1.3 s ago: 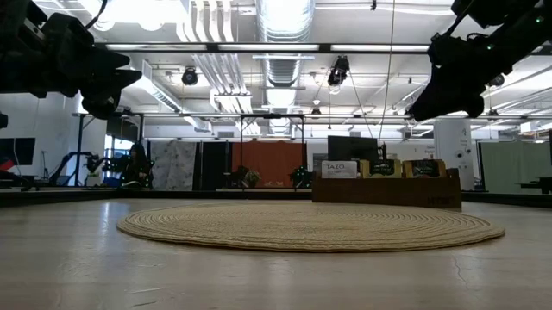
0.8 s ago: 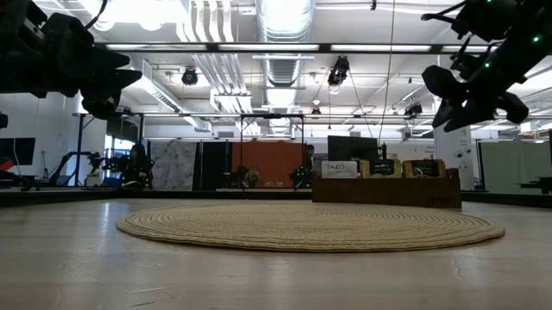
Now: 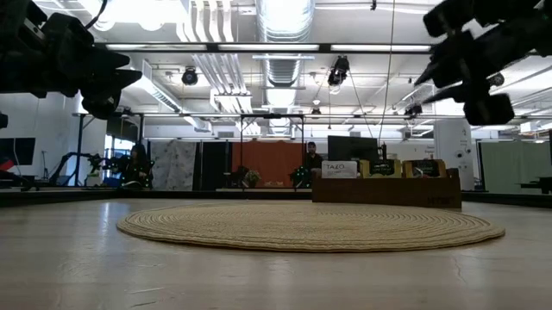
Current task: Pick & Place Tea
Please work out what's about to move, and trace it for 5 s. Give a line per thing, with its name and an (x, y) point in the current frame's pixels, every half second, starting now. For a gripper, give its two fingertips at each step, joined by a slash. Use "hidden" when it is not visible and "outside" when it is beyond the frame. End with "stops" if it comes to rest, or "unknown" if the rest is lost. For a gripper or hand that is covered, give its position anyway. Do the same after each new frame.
robot's right gripper: (414, 90)/(421, 104) (450, 45)/(455, 64) (453, 40)/(458, 62) (436, 36)/(437, 56) (426, 25)/(427, 46) (391, 42)/(389, 57) (381, 26)/(378, 37) (398, 14)/(393, 23) (432, 32)/(424, 40) (461, 28)/(447, 37) (468, 45)/(453, 52)

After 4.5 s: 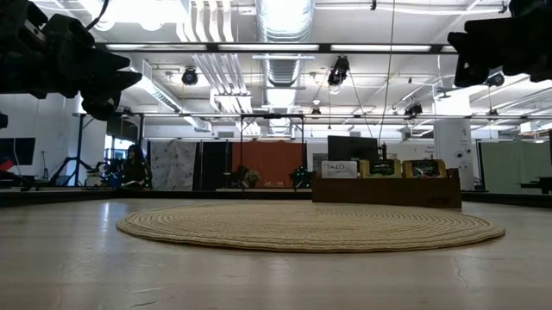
robot's right gripper: (461, 28)/(447, 37) (468, 45)/(453, 52) stops

